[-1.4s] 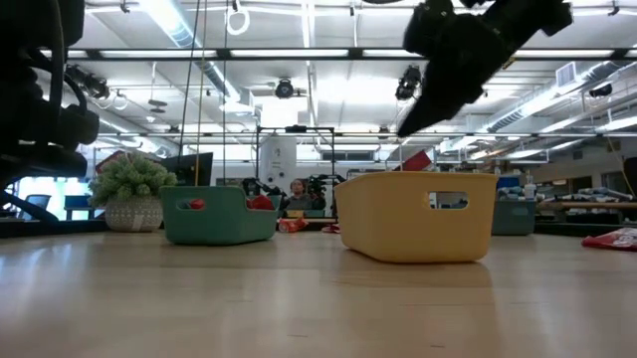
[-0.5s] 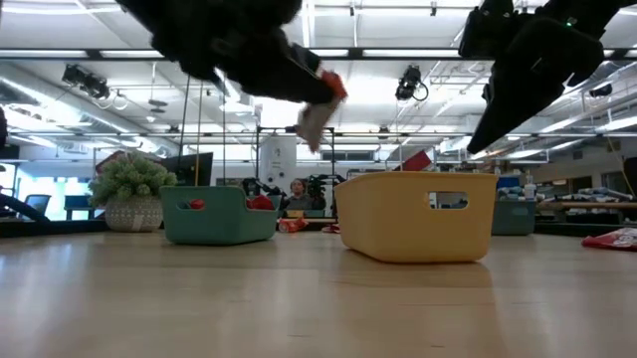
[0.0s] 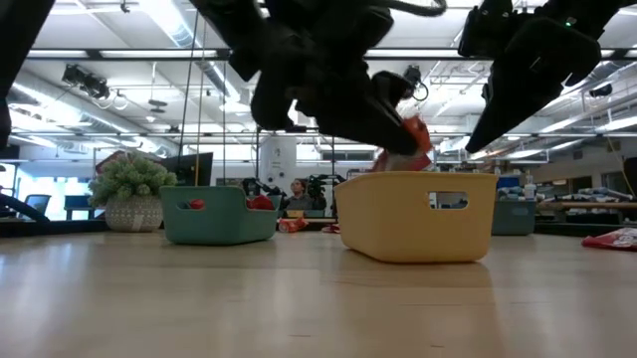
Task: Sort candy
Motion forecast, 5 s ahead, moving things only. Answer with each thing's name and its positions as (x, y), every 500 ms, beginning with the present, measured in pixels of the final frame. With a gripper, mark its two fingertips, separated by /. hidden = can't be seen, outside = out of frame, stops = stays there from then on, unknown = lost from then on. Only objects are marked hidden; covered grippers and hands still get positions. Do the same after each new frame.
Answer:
orange candy packet with white label: (402, 151) (416, 170) (430, 189) (438, 200) stops
robot's left gripper: (414, 145)/(413, 146) (423, 154)/(410, 156) (356, 161)/(354, 161) (298, 142)/(298, 142) (128, 140)/(128, 140) outside outside outside outside outside (97, 169)/(97, 169)
robot's right gripper: (472, 150)/(472, 150) (472, 150)/(472, 150) (450, 136)/(450, 136) (395, 111)/(395, 111) (386, 117)/(386, 117) (386, 119)/(386, 119) (385, 118)/(385, 119) (385, 118)/(385, 119) (385, 118)/(385, 119) (385, 117)/(384, 119) (389, 127)/(389, 128)

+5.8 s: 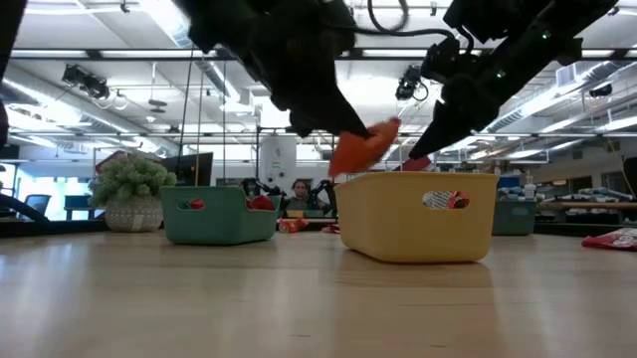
orange candy packet: (364, 148) (390, 181) hidden hidden hidden hidden hidden hidden hidden hidden hidden
orange candy packet: (292, 225) (292, 225) (292, 225) (292, 225) (292, 225) (292, 225) (292, 225) (291, 225) (289, 219) (307, 187) (355, 161)
robot's left gripper: (364, 138)/(364, 138) (376, 171)/(375, 169) (338, 136)/(338, 136) (298, 133)/(298, 133) (278, 166)/(278, 166) (281, 204)/(283, 203) (282, 215)/(296, 213) (278, 230)/(294, 228) (278, 228)/(283, 229) (301, 177)/(301, 177) (355, 123)/(354, 122)
robot's right gripper: (412, 157)/(412, 156) (415, 160)/(416, 160) (415, 160)/(415, 159) (408, 167)/(408, 167) (405, 164)/(405, 164) (405, 163)/(405, 164) (405, 163)/(405, 164) (404, 163)/(404, 163) (404, 162)/(404, 162) (411, 173)/(411, 173) (411, 172)/(411, 172)

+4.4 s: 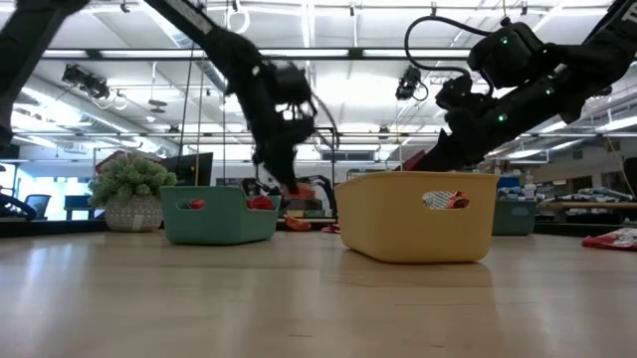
orange candy packet: (298, 192) (346, 167) (386, 149) (395, 165) (399, 175) stops
orange candy packet: (298, 224) (298, 224) (298, 224) (298, 224) (298, 224) (298, 224) (298, 224) (298, 224) (299, 224) (301, 220) (340, 168)
robot's left gripper: (293, 193)/(293, 193) (341, 135)/(341, 134) (378, 162)/(376, 161) (385, 177)/(377, 175) (384, 157)/(375, 155) (341, 153)/(341, 153) (285, 193)/(286, 194) (288, 211)/(293, 215) (286, 219)/(291, 224) (293, 213)/(293, 214) (329, 165)/(329, 165)

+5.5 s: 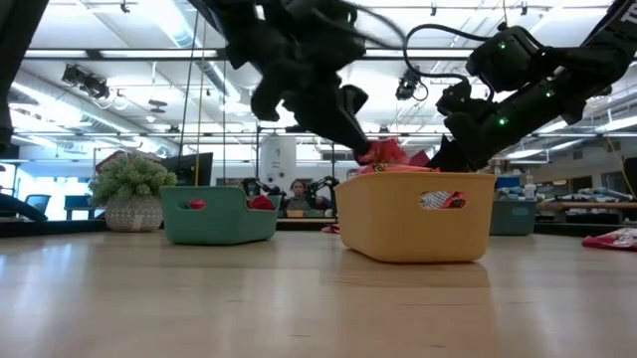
orange candy packet: (382, 155) (379, 168) (378, 173) stops
robot's left gripper: (367, 150)/(367, 150) (364, 184)/(363, 184) (370, 174)/(361, 177) (379, 142)/(374, 143) (332, 108)/(331, 107) (290, 123)/(289, 122) (277, 139)/(276, 139) (276, 141)/(275, 141) (276, 141)/(275, 141) (275, 146)/(274, 146) (275, 149)/(274, 149)
robot's right gripper: (415, 180)/(415, 180) (413, 176)/(413, 176) (412, 176)/(413, 177) (411, 175)/(414, 177) (390, 169)/(394, 171) (353, 187)/(363, 186) (350, 225)/(360, 223) (356, 211)/(356, 211) (363, 213)/(364, 209) (360, 226)/(360, 221) (363, 223)/(363, 222)

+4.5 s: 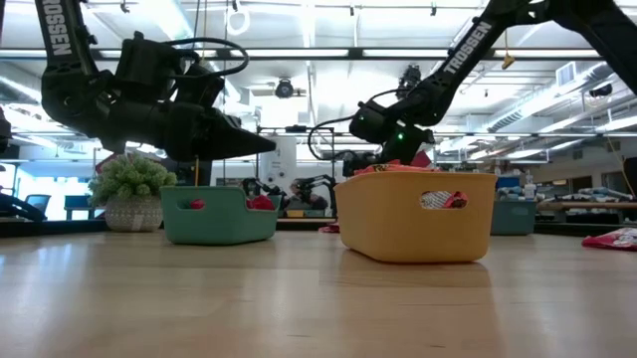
red candy packet: (337, 228) (337, 228) (337, 228) (337, 228) (337, 228) (337, 213) hidden hidden hidden hidden (451, 171)
robot's left gripper: (275, 146)/(274, 146) (275, 149)/(274, 149) (275, 150)/(274, 150) (275, 149)/(275, 149) (275, 154)/(274, 155) stops
robot's right gripper: (360, 226)/(360, 221) (363, 223)/(363, 222) (377, 159)/(377, 159) (360, 211)/(362, 206) (357, 229)/(358, 223) (356, 212)/(356, 212) (409, 151)/(409, 151) (381, 200)/(387, 199) (374, 232)/(391, 229) (385, 221)/(390, 221) (448, 175)/(449, 174)

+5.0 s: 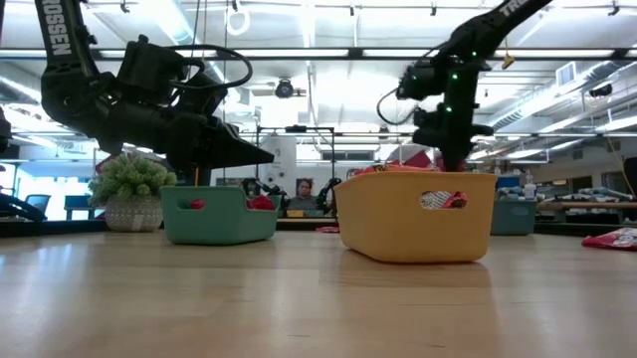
red candy packet: (331, 230) (331, 230) (331, 230) (331, 230) (331, 230) (331, 230) (331, 228) hidden (497, 190) hidden hidden
robot's right gripper: (448, 175)/(449, 174) (480, 201)/(483, 200) (472, 201)/(483, 197) (423, 178)/(435, 178) (366, 157)/(370, 159) (341, 184)/(354, 188) (346, 227)/(358, 226) (364, 216)/(364, 216) (462, 165)/(462, 165) (500, 214)/(500, 214) (447, 213)/(447, 213)

